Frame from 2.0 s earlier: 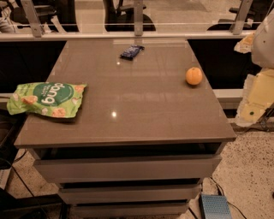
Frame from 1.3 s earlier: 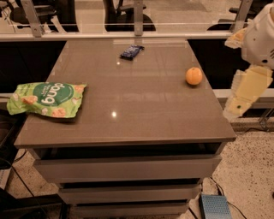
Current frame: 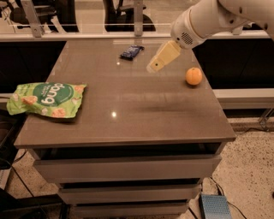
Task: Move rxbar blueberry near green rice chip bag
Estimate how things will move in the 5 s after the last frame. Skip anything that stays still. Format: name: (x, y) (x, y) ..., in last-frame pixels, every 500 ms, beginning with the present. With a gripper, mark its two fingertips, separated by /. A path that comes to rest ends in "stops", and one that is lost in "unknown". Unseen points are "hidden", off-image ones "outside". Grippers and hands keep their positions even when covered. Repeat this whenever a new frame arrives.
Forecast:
blue rxbar snack bar: (132, 52) (132, 52) (132, 52) (132, 52) (132, 52) (132, 52) (132, 52) (131, 52) (128, 52) (125, 52) (125, 52)
robot gripper with yellow fingers: (150, 70)/(172, 27) (148, 69)/(170, 27) (134, 67)/(156, 31) (119, 66)/(142, 37) (116, 66)/(137, 42) (119, 68)/(140, 44) (120, 68)/(140, 45) (119, 68)/(138, 48) (118, 67)/(134, 50) (118, 66)/(130, 52) (118, 65)/(128, 53)

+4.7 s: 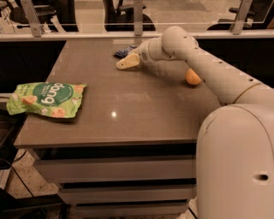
robot gripper with yellow fingers: (118, 66)/(129, 53) (118, 65)/(128, 53) (118, 65)/(130, 52) (118, 65)/(134, 49) (118, 64)/(138, 46) (118, 59)/(141, 40) (117, 56)/(140, 39) (115, 58)/(136, 41) (116, 58)/(135, 43) (117, 58)/(134, 44) (118, 56)/(131, 45)

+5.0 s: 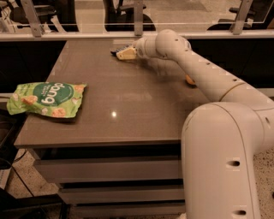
robot gripper with yellow fingers: (118, 56)/(131, 45) (118, 55)/(130, 45) (119, 55)/(130, 45) (119, 55)/(130, 45) (119, 55)/(130, 45) (119, 55)/(130, 45) (119, 55)/(130, 45) (119, 55)/(132, 44) (118, 55)/(135, 42) (116, 54)/(137, 40) (115, 53)/(137, 39)

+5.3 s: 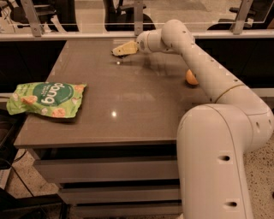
blue rxbar snack bar: (123, 51) (123, 51) (123, 51) (121, 52) (120, 53) (120, 54) (124, 55) (130, 60) (131, 68) (121, 75) (107, 78)
robot gripper with yellow fingers: (114, 52)/(136, 39) (113, 55)/(135, 40) (113, 55)/(134, 42) (116, 54)/(129, 44) (120, 51)/(127, 45) (125, 49)/(127, 45) (129, 47)/(129, 44) (134, 50)/(134, 47) (136, 58)/(135, 54) (125, 65)/(125, 61) (111, 67)/(110, 63)

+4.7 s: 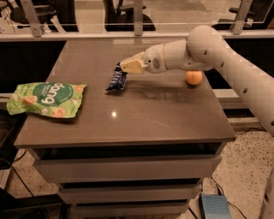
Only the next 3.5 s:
blue rxbar snack bar: (117, 78) (102, 78) (94, 81) (91, 86) (90, 89) (90, 92) (92, 97) (92, 97)
robot gripper with yellow fingers: (122, 68)/(121, 63) (105, 67)/(105, 63) (97, 70)/(96, 65) (93, 74)/(92, 70) (91, 77)/(91, 72) (91, 80)/(92, 71) (91, 89)/(97, 65) (98, 86)/(105, 58)

